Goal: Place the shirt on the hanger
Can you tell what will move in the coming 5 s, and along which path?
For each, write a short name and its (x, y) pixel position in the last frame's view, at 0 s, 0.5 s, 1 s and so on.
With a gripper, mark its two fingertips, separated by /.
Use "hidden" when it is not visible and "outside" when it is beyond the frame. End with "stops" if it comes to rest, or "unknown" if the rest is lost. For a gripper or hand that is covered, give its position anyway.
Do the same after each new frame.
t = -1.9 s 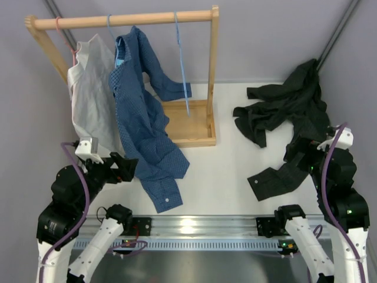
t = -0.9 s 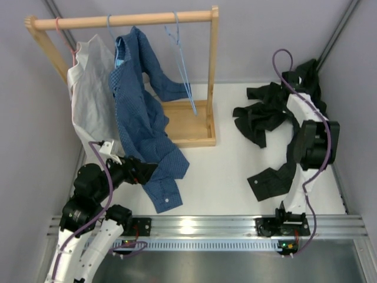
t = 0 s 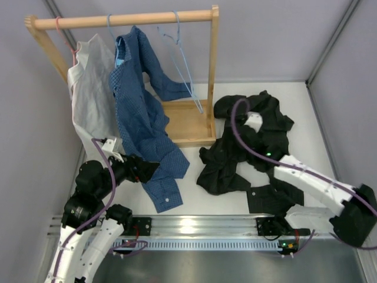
black pinstriped shirt: (253, 147) (253, 147) (253, 147) (245, 163) (241, 171) (243, 173) (243, 172) (250, 170) (245, 159) (238, 172) (237, 178)
robot's left gripper: (142, 158)/(158, 162) (142, 158)/(158, 162) (143, 158)/(159, 162) (145, 158)/(161, 163) (146, 160)/(161, 167) (154, 159)/(168, 161) (184, 179)/(202, 184) (215, 187)/(216, 187) (250, 216)/(253, 221) (196, 189)/(215, 199) (174, 182)/(194, 184)
robot's right gripper: (223, 142)/(245, 145) (258, 99)/(274, 107) (256, 102)/(256, 102) (241, 127)/(241, 127) (216, 185)/(230, 182) (243, 144)/(262, 147) (253, 142)/(270, 152) (251, 138)/(251, 138) (234, 105)/(234, 105) (216, 176)/(228, 166) (235, 151)/(253, 146)

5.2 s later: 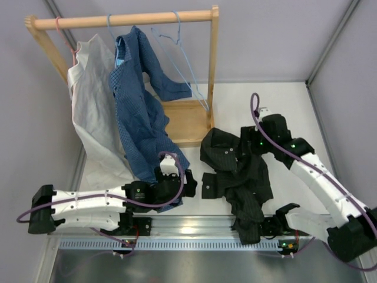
black pinstriped shirt: (237, 178) (237, 177) (239, 175) (240, 178) (235, 152) (224, 165) (219, 181) stops
robot's left gripper: (175, 180)/(196, 182) (174, 171)/(195, 175) (183, 143)/(205, 151) (205, 152)/(222, 160) (202, 124)/(202, 124) (198, 138)/(198, 138) (181, 154)/(181, 154) (190, 160)/(190, 160) (182, 158)/(191, 161) (182, 161)/(192, 163) (185, 152)/(194, 154)
robot's right gripper: (239, 148)/(255, 145) (243, 149)/(243, 149) (254, 134)/(254, 134) (253, 145)/(253, 145) (249, 104)/(249, 104) (257, 124)/(257, 123) (232, 154)/(241, 149) (208, 161)/(216, 145) (198, 151)/(198, 151) (194, 141)/(194, 141) (196, 143)/(196, 143)

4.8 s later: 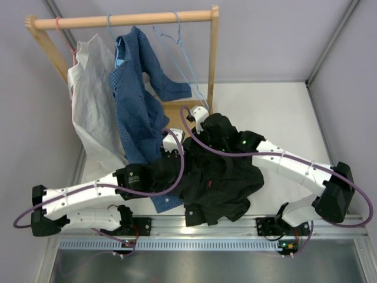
black pinstriped shirt: (217, 180) (217, 180) (217, 182) (217, 183) (217, 183) (217, 183) (217, 183) (217, 183) (215, 181) (211, 178) (209, 178)
light blue wire hanger: (182, 63) (183, 63) (182, 64) (183, 63) (182, 64) (182, 62) (183, 61) (184, 58) (198, 61) (233, 151) (230, 160)
robot's left gripper: (182, 154)/(192, 156) (184, 153)/(191, 155) (183, 156)/(183, 156) (180, 161)/(180, 161) (181, 162)/(181, 162) (181, 164)/(181, 164) (180, 164)/(180, 164) (180, 163)/(180, 163) (184, 157)/(184, 157) (181, 144)/(181, 144) (191, 144)/(191, 144)
robot's right gripper: (195, 143)/(196, 143) (195, 142)/(195, 141) (191, 145)/(203, 137) (211, 125)/(227, 114) (190, 90)/(201, 82) (193, 83)/(194, 82) (195, 81)/(195, 81) (196, 75)/(196, 75) (210, 75)/(211, 75) (251, 166)/(251, 165) (244, 175)/(244, 175)

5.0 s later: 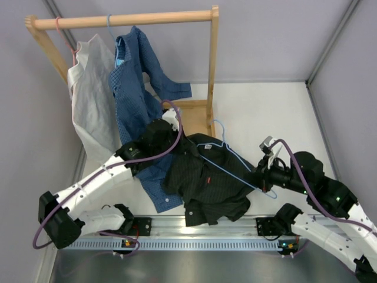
black pinstriped shirt: (209, 178) (203, 175) (204, 156) (200, 157) (194, 158) (199, 152) (202, 150) (201, 149) (203, 157) (199, 163) (196, 165)
light blue wire hanger: (230, 160) (222, 151) (245, 134) (233, 141) (221, 135) (232, 133) (237, 134) (240, 136) (238, 145) (229, 152) (223, 153)
robot's left gripper: (192, 144)/(192, 144) (196, 147)/(196, 147) (194, 120)/(194, 120) (209, 119)/(209, 119) (232, 150)/(232, 150) (222, 124)/(222, 124) (242, 141)/(242, 141) (229, 117)/(244, 146) (227, 96)/(233, 125) (222, 119)/(217, 138) (220, 142)/(219, 144)
robot's right gripper: (243, 176)/(243, 175) (230, 179)/(230, 179) (263, 145)/(263, 145) (242, 168)/(242, 168) (226, 146)/(227, 146) (242, 149)/(242, 149) (238, 148)/(238, 148) (239, 151)/(239, 151) (240, 159)/(240, 159) (236, 169)/(236, 169) (231, 168)/(231, 167)

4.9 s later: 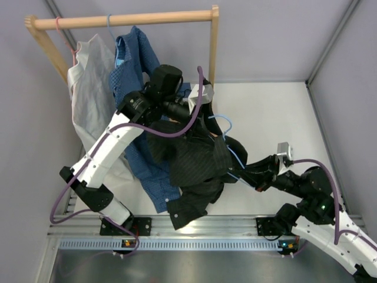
black pinstriped shirt: (197, 166) (195, 165) (194, 162) (192, 159) (190, 160) (190, 163) (191, 163) (202, 157) (208, 168) (215, 180) (225, 179)
light blue wire hanger: (223, 156) (222, 146) (218, 134) (211, 122) (207, 123) (201, 130) (193, 134) (209, 125) (226, 148) (234, 167) (254, 170)
robot's left gripper: (222, 136)/(218, 146) (217, 144)/(217, 144) (212, 120)/(212, 120) (205, 116)/(205, 116) (202, 118)/(202, 118) (197, 119)/(197, 120) (185, 131)/(185, 131) (204, 115)/(204, 115) (225, 136)/(225, 137) (234, 161)/(234, 161) (212, 124)/(223, 144)
robot's right gripper: (232, 169)/(232, 168) (234, 168)/(239, 156) (254, 155)/(263, 153) (231, 150)/(237, 152) (227, 142)/(229, 143) (238, 134)/(238, 134) (248, 123)/(248, 123) (230, 154)/(233, 152) (262, 156)/(271, 144) (228, 143)/(228, 141) (243, 133)/(243, 133)

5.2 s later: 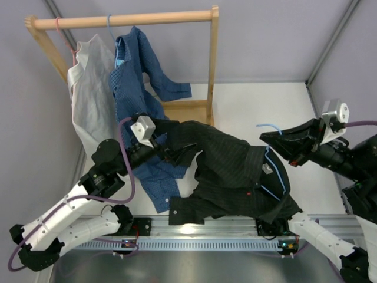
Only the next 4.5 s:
black pinstriped shirt: (231, 176) (232, 176) (232, 175) (233, 174) (236, 183) (237, 186) (232, 186) (228, 188) (227, 187) (234, 176)
light blue wire hanger: (266, 170) (266, 169) (266, 165) (266, 159) (260, 165) (257, 170) (252, 163) (243, 167) (242, 165) (247, 144)
robot's left gripper: (181, 122)/(196, 142) (196, 130)/(196, 130) (183, 121)/(183, 121) (177, 122)/(197, 124) (229, 110)/(232, 139) (241, 145)/(237, 157) (233, 152)/(233, 152) (218, 155)/(217, 156) (217, 155)/(217, 155) (216, 113)/(221, 134)
robot's right gripper: (260, 134)/(260, 134) (266, 141)/(266, 140) (280, 144)/(280, 143) (281, 132)/(281, 132) (267, 140)/(267, 140) (262, 150)/(262, 150) (257, 161)/(267, 140) (268, 189)/(276, 168) (252, 178)/(252, 177) (259, 168)/(259, 167)

